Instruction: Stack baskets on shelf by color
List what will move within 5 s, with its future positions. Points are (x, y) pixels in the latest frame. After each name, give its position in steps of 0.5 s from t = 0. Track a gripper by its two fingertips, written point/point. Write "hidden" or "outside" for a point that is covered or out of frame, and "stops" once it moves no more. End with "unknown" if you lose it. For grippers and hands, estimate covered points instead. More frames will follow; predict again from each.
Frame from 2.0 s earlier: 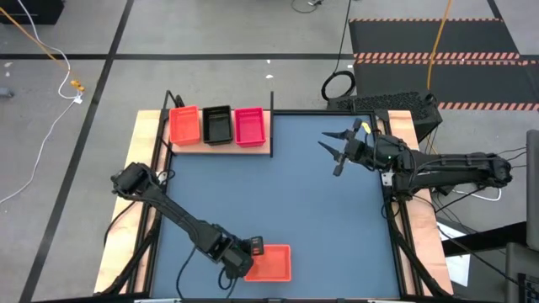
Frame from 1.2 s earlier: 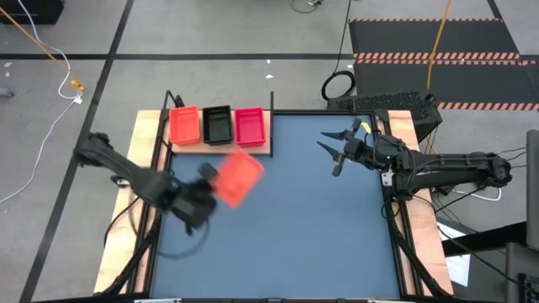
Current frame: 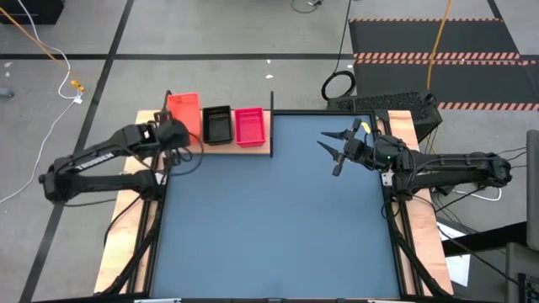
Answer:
orange plastic basket: (184, 114) (183, 119) (184, 125) stops
robot's left gripper: (178, 134)/(178, 135) (176, 136)/(176, 137) (176, 136)/(176, 141) (180, 128)/(181, 134) (207, 132)/(207, 132) (233, 165)/(233, 166) (213, 164)/(213, 164) (213, 169)/(213, 169) (214, 168)/(214, 169) (213, 169)/(213, 170) (215, 176)/(215, 177)
robot's right gripper: (319, 141)/(322, 133) (319, 141)/(322, 133) (319, 141)/(322, 133) (319, 141)/(322, 134) (318, 145)/(320, 137) (302, 170)/(302, 169) (330, 171)/(330, 171) (339, 181)/(339, 181) (340, 183)/(340, 183) (344, 183)/(344, 183) (340, 179)/(340, 179)

